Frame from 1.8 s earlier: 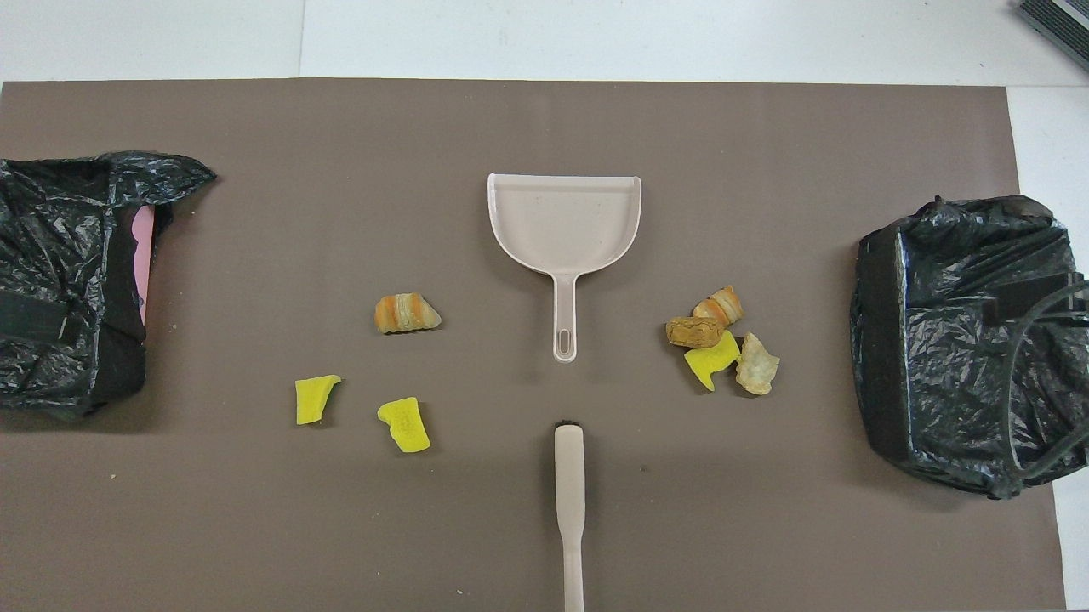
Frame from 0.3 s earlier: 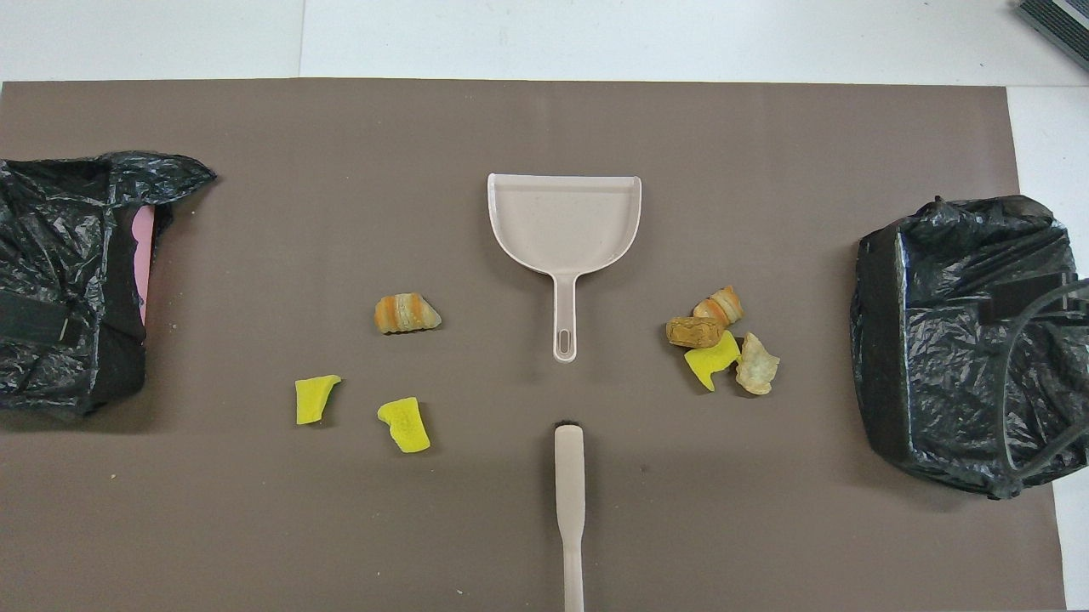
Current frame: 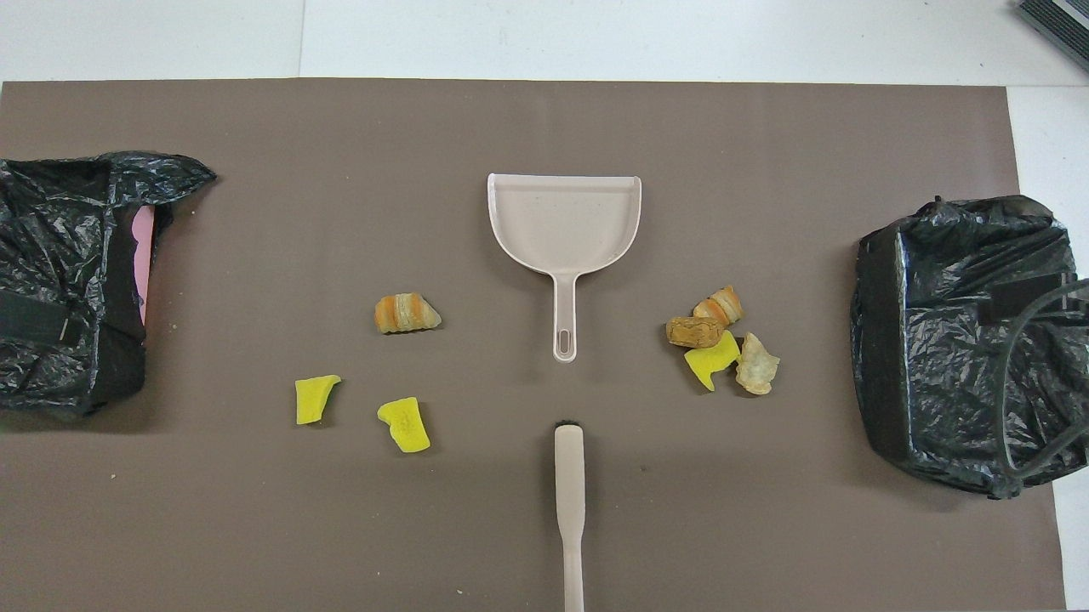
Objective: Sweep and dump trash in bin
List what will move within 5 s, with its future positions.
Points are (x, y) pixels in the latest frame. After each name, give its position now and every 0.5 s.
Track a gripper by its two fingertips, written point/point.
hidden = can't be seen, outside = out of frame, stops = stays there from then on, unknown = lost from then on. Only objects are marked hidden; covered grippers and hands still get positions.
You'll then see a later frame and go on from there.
beige hand brush: (570, 515) (570, 515) (570, 515) (570, 515) (570, 515) (570, 515) (570, 515) (570, 515) (570, 515) (563, 518) (484, 500)
robot's left gripper: (66, 332)/outside (68, 333)/outside (110, 357)/(2, 339) (201, 393)/(96, 374) (395, 419)/(300, 406) (540, 491)/(460, 479) (595, 547)/(526, 534) (599, 575)/(533, 563) (594, 579)/(541, 571) (568, 580)/(550, 577) (519, 566)/(500, 566)

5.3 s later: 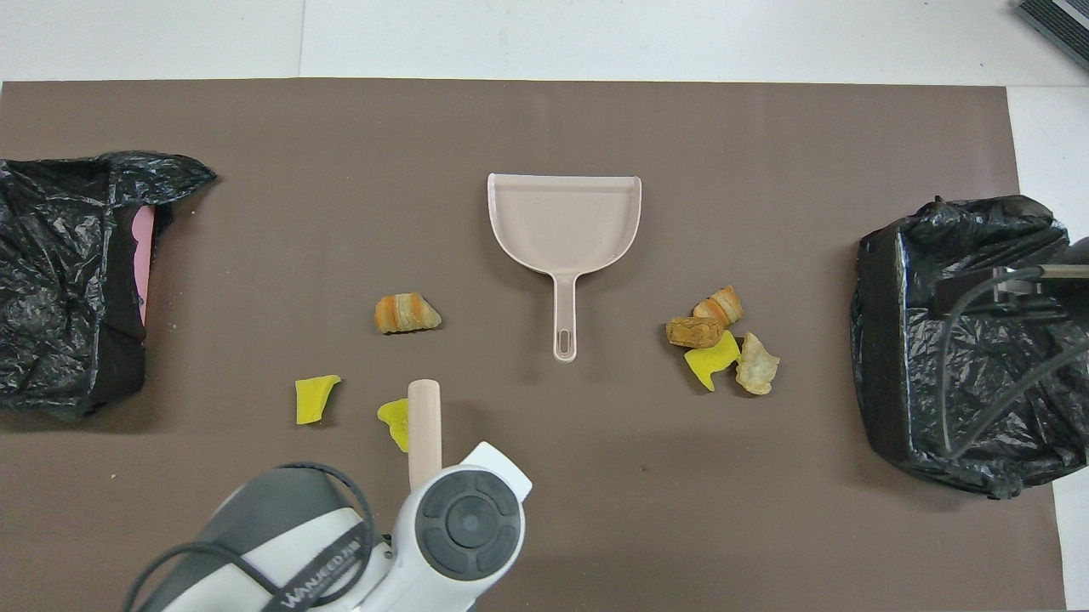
beige dustpan: (565, 233) (565, 233) (565, 233) (565, 233) (565, 232) (574, 223) (595, 232) (581, 319) (555, 364) (540, 387) (541, 393)
beige hand brush: (425, 486) (332, 458) (276, 453) (280, 454) (319, 434) (347, 422) (341, 423) (335, 424) (337, 434) (370, 447) (446, 457)
small yellow sponge piece: (313, 398) hidden (313, 398) (317, 394) (346, 376) (379, 366) (381, 367) (381, 367) (381, 367) (396, 366) (467, 369)
larger yellow sponge piece: (405, 423) (405, 423) (405, 423) (405, 423) (405, 423) (405, 423) (405, 423) (405, 423) (405, 423) (415, 426) (475, 433)
robot's left gripper: (440, 545)/(419, 547) (357, 503)/(337, 509) (305, 489)/(285, 499) (305, 495)/(286, 503) (346, 474)/(328, 479) (367, 465)/(349, 469) (352, 468)/(334, 472) (347, 468)/(329, 472) (348, 480)/(330, 484) (382, 497)/(363, 501) (465, 501)/(447, 504)
robot's right gripper: (1030, 310)/(934, 305) (836, 268)/(755, 263) (659, 272)/(589, 262) (592, 310)/(529, 309) (585, 325)/(534, 326) (585, 314)/(564, 314) (691, 310)/(671, 323) (701, 354)/(693, 376) (667, 371)/(664, 394) (656, 381)/(655, 404) (654, 386)/(653, 409)

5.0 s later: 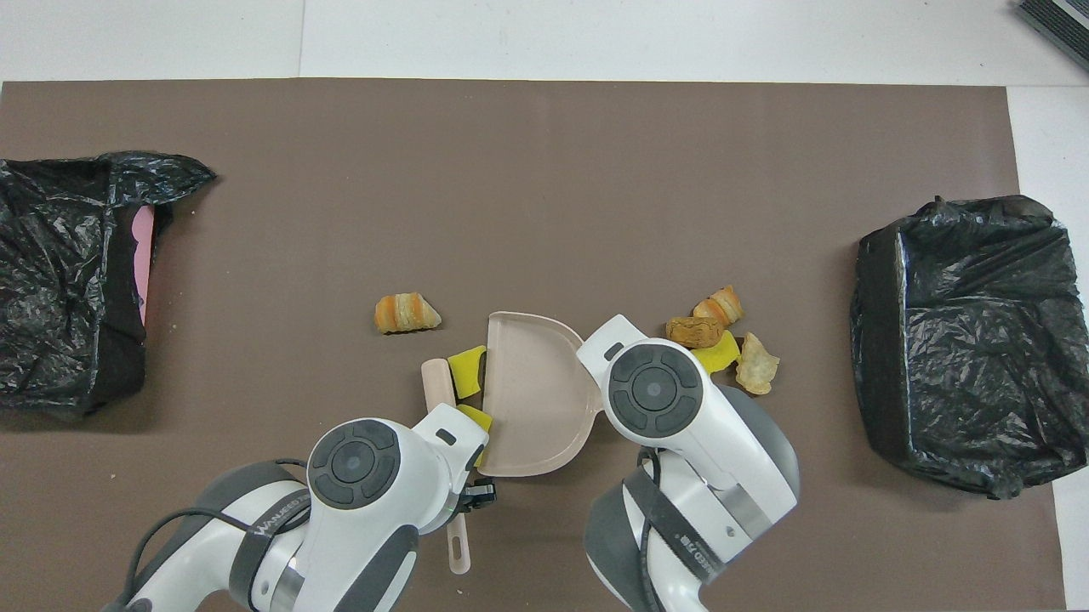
beige dustpan: (541, 393) (541, 394) (541, 394) (541, 394) (541, 394) (542, 394) (552, 385) (617, 352) (791, 295) (984, 324) (1058, 371)
beige hand brush: (446, 457) (473, 429) (405, 375) (362, 352) (390, 375) (464, 427) (445, 462) (443, 495) (499, 534) (514, 539) (519, 539)
striped bread piece: (407, 313) (407, 313) (407, 313) (411, 314) (450, 329) (532, 366) (545, 364) (606, 329) (772, 268) (968, 298) (1036, 340)
small yellow sponge piece: (466, 369) (512, 354) (514, 354) (514, 354) (528, 361) (562, 380) (574, 378) (636, 347) (811, 292) (1012, 319) (1077, 359)
larger yellow sponge piece: (473, 433) (551, 415) (553, 417) (553, 417) (553, 420) (550, 428) (550, 425) (608, 394) (772, 344) (969, 373) (1043, 410)
robot's left gripper: (464, 501)/(446, 505) (496, 477)/(478, 479) (421, 423)/(402, 425) (331, 381)/(313, 379) (391, 420)/(374, 415) (472, 484)/(455, 478) (426, 512)/(406, 508) (463, 557)/(443, 556) outside outside (549, 609)/(497, 610)
robot's right gripper: (654, 386)/(653, 409) (655, 387)/(655, 410) (657, 388)/(656, 410) (657, 389)/(657, 411) (658, 389)/(657, 411) (658, 389)/(657, 411) (658, 389)/(657, 411) (724, 359)/(720, 383) (943, 314)/(937, 341) outside outside

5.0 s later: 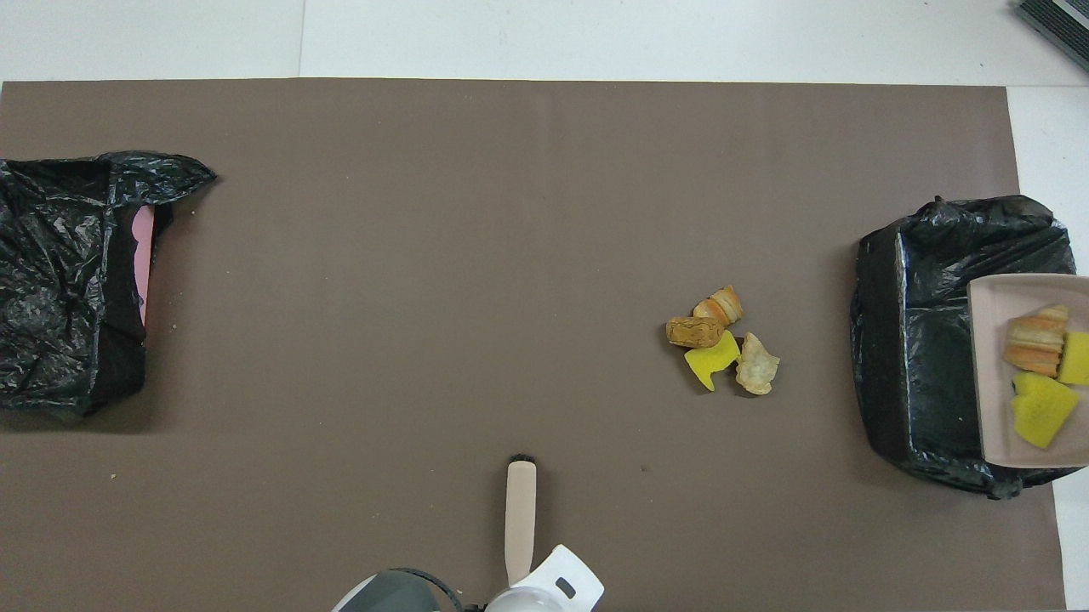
beige dustpan: (1058, 371) (1049, 382) (1052, 382) (1058, 370) (1052, 362) (1059, 364) (1064, 367) (1039, 383) (914, 329) (766, 247) (631, 221)
striped bread piece: (1036, 340) (1011, 352) (1007, 354) (942, 344) (951, 343) (953, 340) (948, 339) (949, 338) hidden hidden (949, 338)
small yellow sponge piece: (1077, 359) (1061, 363) (1057, 362) (1049, 349) (1018, 342) (1011, 346) (987, 351) hidden hidden hidden (1000, 362)
larger yellow sponge piece: (1043, 410) (1026, 419) (1035, 420) (1027, 407) (988, 403) (973, 416) (972, 417) (972, 418) (972, 418) hidden (972, 418)
robot's left gripper: (547, 610)/(498, 610) (532, 479)/(457, 476) (375, 347)/(284, 343) (240, 300)/(136, 300) (201, 292)/(98, 284) (168, 321)/(63, 311) (144, 318)/(37, 307) stops
robot's right gripper: outside outside outside outside outside outside outside outside outside (873, 352)/(847, 370) (661, 341)/(635, 345)

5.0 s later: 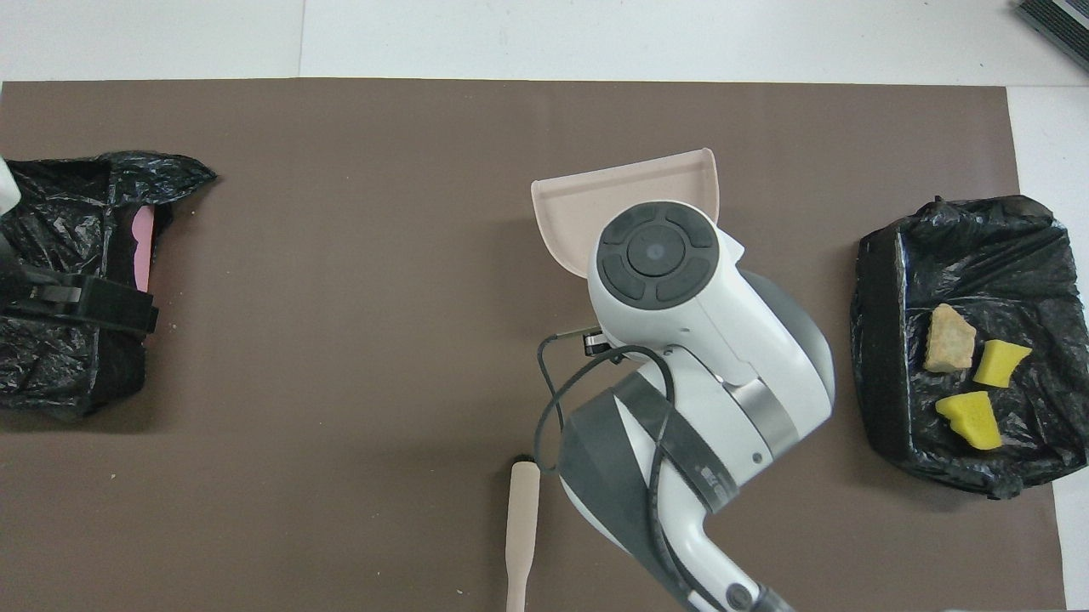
beige dustpan: (633, 221) (555, 218) (520, 226) (510, 242) (510, 243) (509, 244) (509, 245) (509, 245) (509, 245) (513, 247) (518, 260)
beige hand brush: (521, 534) (521, 534) (521, 534) (521, 534) (521, 534) (521, 534) (521, 534) (521, 534) (521, 534) (531, 527) (582, 503)
robot's left gripper: (144, 318)/(36, 307) (143, 318)/(35, 307) (143, 318)/(35, 307) (144, 318)/(36, 307) (153, 308)/(46, 295) (232, 285)/(134, 265) (373, 291)/(296, 267) (502, 306)/(436, 292) (529, 312)/(468, 305) (522, 319)/(491, 315) (510, 331)/(489, 326)
robot's right gripper: (665, 342)/(639, 346) (543, 326)/(521, 324) (521, 324)/(499, 322) (513, 342)/(488, 340) (557, 370)/(485, 366) (569, 516)/(492, 513) (549, 588)/(479, 584) outside outside outside (590, 580)/(571, 582)

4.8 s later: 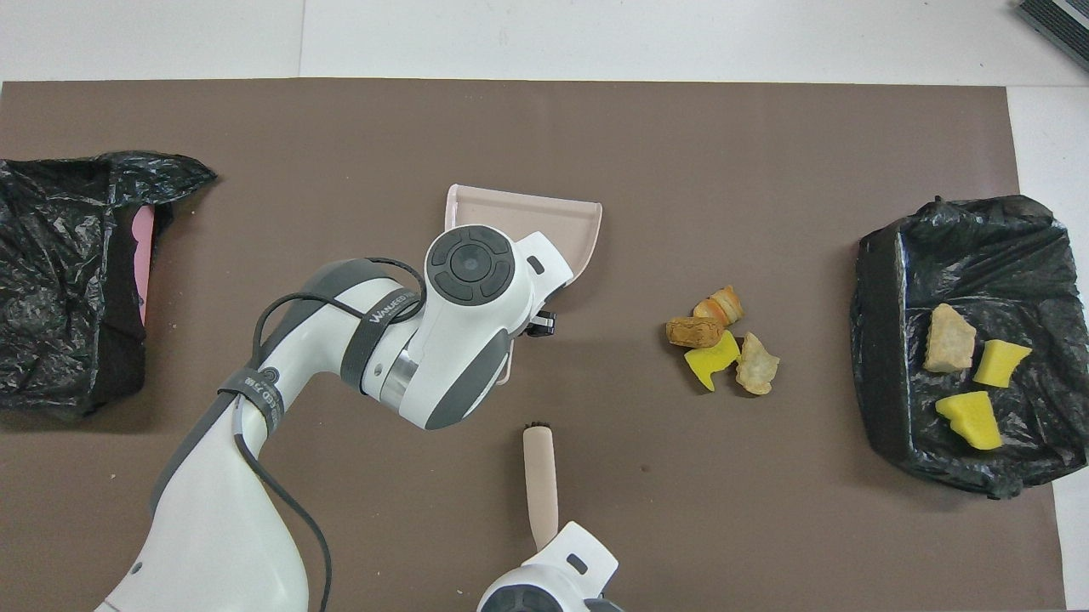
beige dustpan: (517, 250) (519, 280) (524, 311) (541, 357) (548, 377) (548, 387) (548, 387) (535, 380) (457, 330) (315, 285) (132, 263)
beige hand brush: (544, 518) (663, 469) (807, 382) (815, 365) (770, 373) (648, 409) (649, 403) (699, 396) (664, 429) (611, 471) (572, 502)
striped croissant piece: (720, 308) (720, 308) (720, 308) (716, 308) (702, 310) (582, 348) (566, 352) (555, 347) (483, 296) (350, 252) (160, 227)
brown nugget: (692, 332) (692, 332) (692, 332) (691, 332) (685, 337) (573, 384) (561, 388) (549, 383) (470, 333) (331, 292) (144, 271)
notched yellow sponge piece: (711, 359) (711, 359) (711, 359) (707, 361) (690, 371) (600, 420) (577, 433) (559, 430) (470, 379) (324, 339) (137, 319)
pale fried food piece: (755, 365) (755, 365) (755, 365) (752, 367) (736, 374) (619, 411) (594, 425) (579, 422) (498, 373) (359, 334) (178, 311)
robot's left gripper: (517, 326)/(496, 323) (481, 352)/(462, 340) (463, 365)/(448, 347) (472, 409)/(463, 388) (474, 423)/(465, 401) (470, 434)/(462, 412) (469, 433)/(461, 411) (455, 421)/(449, 399) (376, 359)/(371, 336) (205, 307)/(202, 282) outside
robot's right gripper: (558, 593)/(540, 594) (683, 543)/(663, 545) (836, 448)/(816, 454) (862, 415)/(844, 423) (803, 416)/(787, 424) (675, 463)/(660, 469) (686, 465)/(670, 472) (733, 457)/(714, 462) (706, 489)/(686, 491) (615, 543)/(595, 543) (579, 570)/(561, 570)

